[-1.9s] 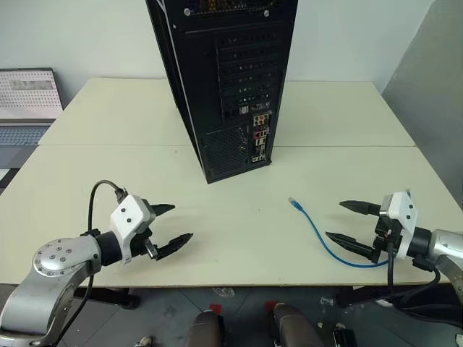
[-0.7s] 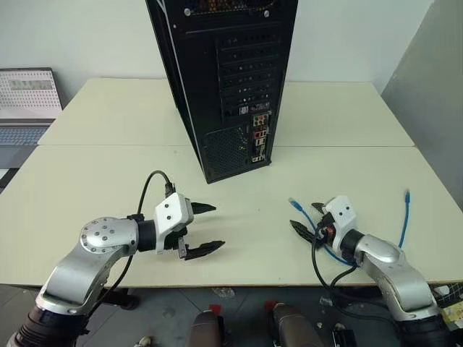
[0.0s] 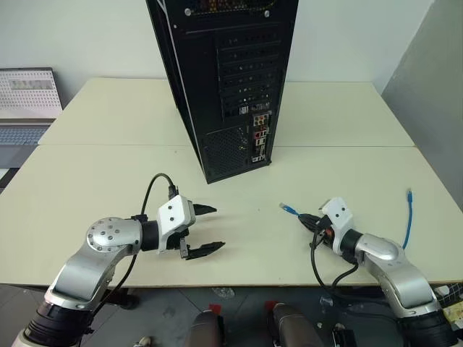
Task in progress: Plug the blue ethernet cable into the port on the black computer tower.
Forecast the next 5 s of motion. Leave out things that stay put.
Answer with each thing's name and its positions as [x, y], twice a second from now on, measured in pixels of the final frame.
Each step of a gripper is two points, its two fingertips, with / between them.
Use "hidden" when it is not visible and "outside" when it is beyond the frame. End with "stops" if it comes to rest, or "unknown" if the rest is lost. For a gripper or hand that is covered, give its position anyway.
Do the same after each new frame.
blue ethernet cable: [360, 251] [330, 239] [323, 242] stops
left gripper: [217, 210]/[226, 243] [236, 207]/[239, 241] [241, 216]/[242, 239] [242, 223]/[242, 231] [245, 220]/[244, 228] [248, 212]/[245, 221] [250, 205]/[247, 215] [251, 206]/[247, 216] [251, 207]/[247, 216] [251, 206]/[247, 216] [249, 201]/[247, 217]
right gripper: [300, 214]/[298, 217] [264, 218]/[263, 222] [258, 225]/[258, 229] [260, 223]/[259, 230] [269, 213]/[267, 237] [261, 209]/[255, 230] [253, 207]/[247, 221] [254, 208]/[249, 220] [255, 210]/[251, 219] [255, 211]/[253, 217] [257, 208]/[255, 213]

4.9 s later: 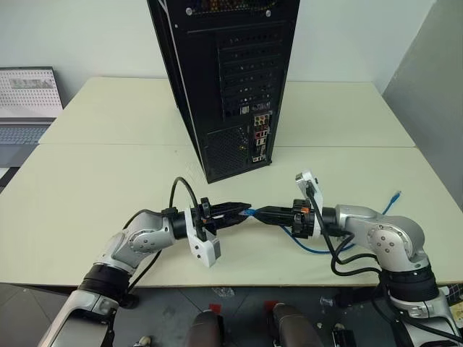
blue ethernet cable: [325, 244] [326, 241] [327, 223] [325, 207] [321, 205] stops
left gripper: [251, 205]/[247, 217] [241, 185]/[246, 216] [224, 168]/[244, 192] [210, 153]/[242, 172] stops
right gripper: [255, 210]/[254, 215] [262, 198]/[260, 202] [268, 169]/[266, 172] [271, 146]/[268, 150] [270, 142]/[268, 146] [268, 141]/[266, 144] [267, 140]/[265, 143] [266, 138]/[264, 142] [265, 137]/[264, 142] [265, 139]/[263, 143] [264, 141]/[263, 145]

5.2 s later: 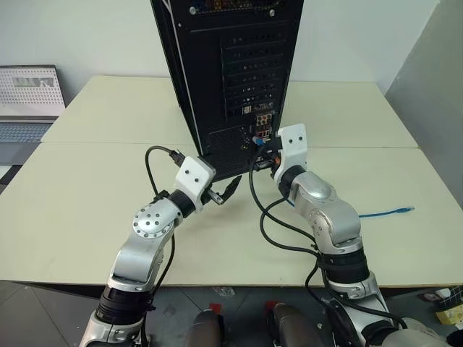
blue ethernet cable: [319, 206] [320, 212] [320, 213] [318, 205] [317, 204] [315, 203] [315, 202] [315, 202] [312, 202] [306, 201] [301, 201]
right gripper: [264, 142]/[263, 145] [278, 140]/[276, 144] [276, 143]/[273, 147] [268, 139]/[266, 142] [265, 138]/[264, 142] [264, 139]/[263, 142] [265, 137]/[263, 141] [263, 138]/[262, 141] [258, 137]/[257, 140] [250, 135]/[249, 139] [247, 137]/[242, 142]

